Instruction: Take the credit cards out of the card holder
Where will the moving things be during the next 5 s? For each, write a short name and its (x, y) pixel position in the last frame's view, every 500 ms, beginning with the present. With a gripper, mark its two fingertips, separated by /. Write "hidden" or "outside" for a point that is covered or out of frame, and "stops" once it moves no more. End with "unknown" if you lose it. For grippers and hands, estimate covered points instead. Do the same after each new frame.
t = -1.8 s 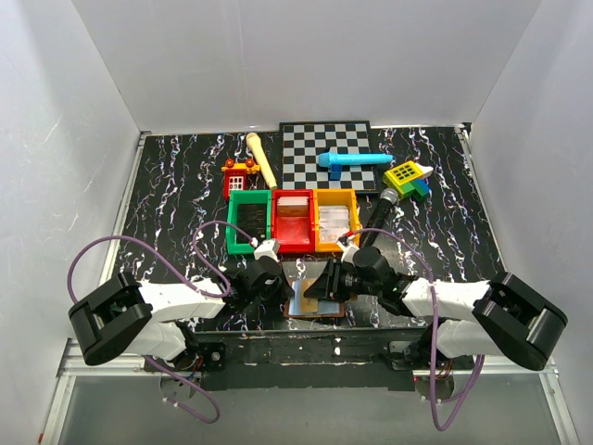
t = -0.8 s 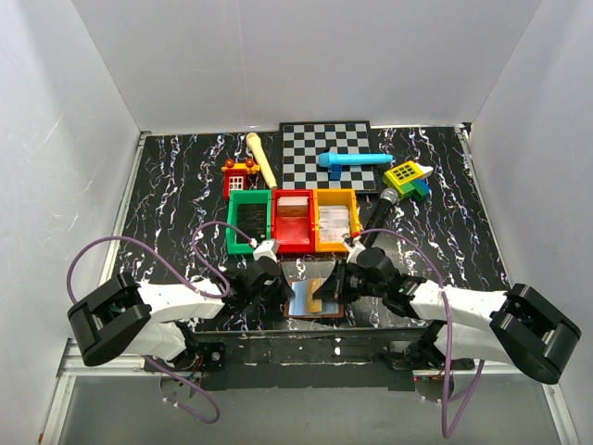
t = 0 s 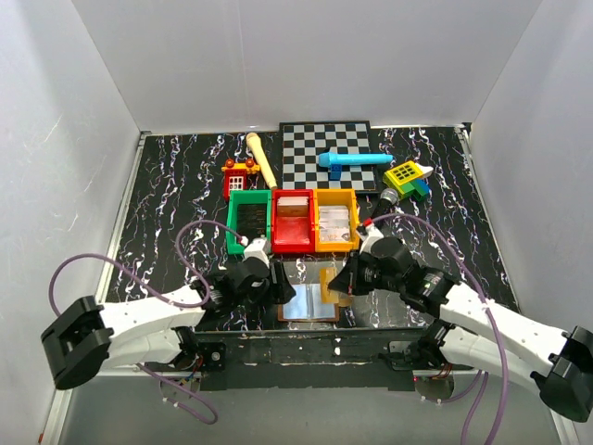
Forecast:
gold credit card: (329, 286) (314, 294) (311, 302) (304, 296) (305, 295) (305, 295) (306, 293) (315, 255) (318, 218) (301, 222) (292, 216)
robot's left gripper: (275, 292)/(294, 291) (276, 269)/(290, 281) (299, 291)/(302, 300) (296, 292)/(296, 293) (295, 292)/(295, 293) (295, 292)/(296, 293) (295, 288)/(297, 296) (261, 263)/(274, 270) (249, 269)/(265, 272) (248, 273)/(265, 275) (243, 277)/(260, 278)
robot's right gripper: (330, 284)/(330, 284) (314, 291)/(314, 291) (310, 302)/(310, 302) (313, 296)/(317, 284) (311, 288)/(314, 281) (310, 287)/(311, 284) (309, 287)/(309, 287) (322, 249)/(322, 249) (319, 213)/(319, 213) (302, 222)/(302, 222) (291, 216)/(291, 216)

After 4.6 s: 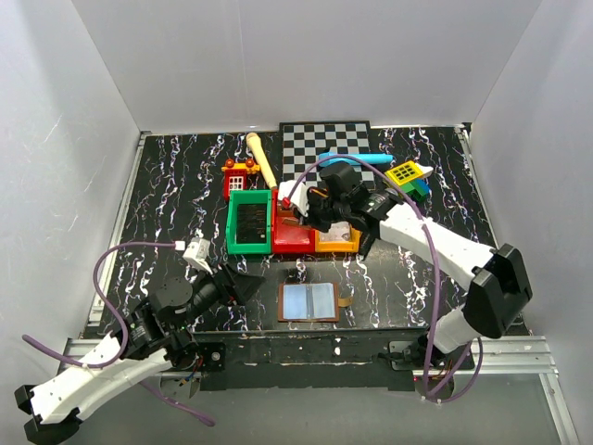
gold credit card: (297, 222) (292, 215) (292, 211) hidden hidden hidden hidden hidden hidden hidden hidden
robot's right gripper: (299, 221)/(299, 221) (292, 217)/(292, 217) (292, 212)/(292, 212) (292, 212)/(292, 212) (292, 213)/(292, 213) (291, 213)/(291, 213) (291, 217)/(291, 217) (290, 215)/(290, 215) (290, 210)/(290, 209) (291, 206)/(291, 205) (292, 202)/(293, 201)

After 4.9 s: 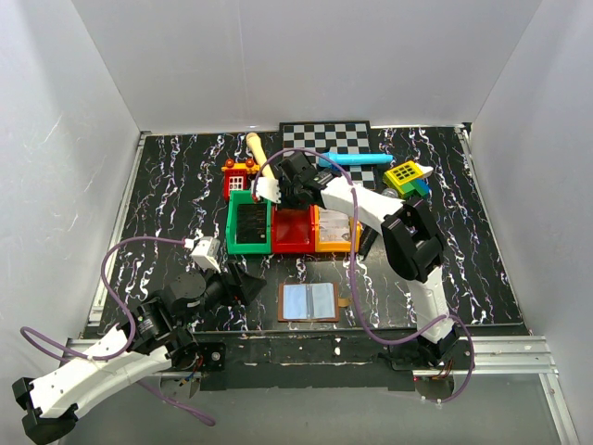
robot's left gripper: (246, 278)/(265, 279) (247, 276)/(266, 278) (265, 276)/(284, 279) (285, 286)/(302, 287) (290, 290)/(307, 291) (292, 288)/(309, 289) (294, 287)/(310, 289) (300, 289)/(318, 292) (305, 290)/(323, 294) stops
robot's right gripper: (292, 203)/(292, 202) (303, 167)/(305, 163) (338, 243)/(362, 234) (338, 287)/(355, 285) (344, 302)/(356, 302) (346, 305)/(351, 305) (344, 300)/(344, 300) (336, 294)/(336, 294) (335, 299)/(335, 299) stops

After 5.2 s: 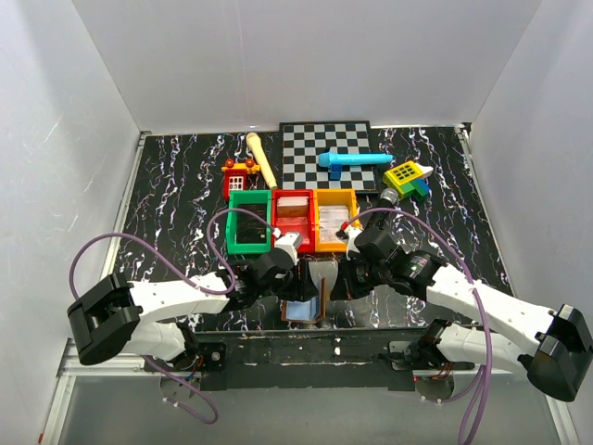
brown card holder: (304, 302) (304, 302) (304, 302) (304, 302) (306, 302) (308, 302) (311, 303) (316, 304) stops
robot's left gripper: (304, 289)/(317, 291) (299, 289)/(313, 291) (291, 290)/(305, 291) (288, 291)/(303, 293) (296, 290)/(311, 293) (297, 289)/(312, 292) (288, 294)/(300, 295) (291, 293)/(301, 294) (295, 292)/(304, 294) stops
robot's right gripper: (331, 297)/(331, 297) (331, 297)/(331, 297) (331, 297)/(331, 297) (331, 297)/(331, 297) (330, 297)/(336, 295) (330, 286)/(336, 284) (312, 301)/(314, 301) (321, 306)/(324, 306) (316, 299)/(326, 300) (311, 298)/(320, 299) (310, 299)/(319, 300)

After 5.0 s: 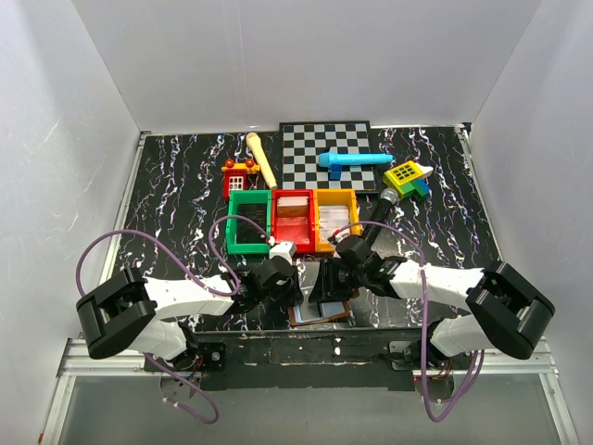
robot's left gripper: (296, 296)/(302, 296) (297, 295)/(302, 295) (295, 292)/(303, 293) (286, 296)/(297, 297) (286, 294)/(292, 295) (287, 299)/(290, 299) (290, 298)/(292, 298) stops
robot's right gripper: (310, 299)/(319, 300) (311, 300)/(318, 301) (308, 303)/(313, 304) (306, 302)/(312, 303) (306, 302)/(312, 303) (306, 302)/(312, 303) (303, 300)/(310, 301) (303, 300)/(309, 301) (303, 298)/(308, 300) (299, 294)/(305, 296) (298, 300)/(304, 302)

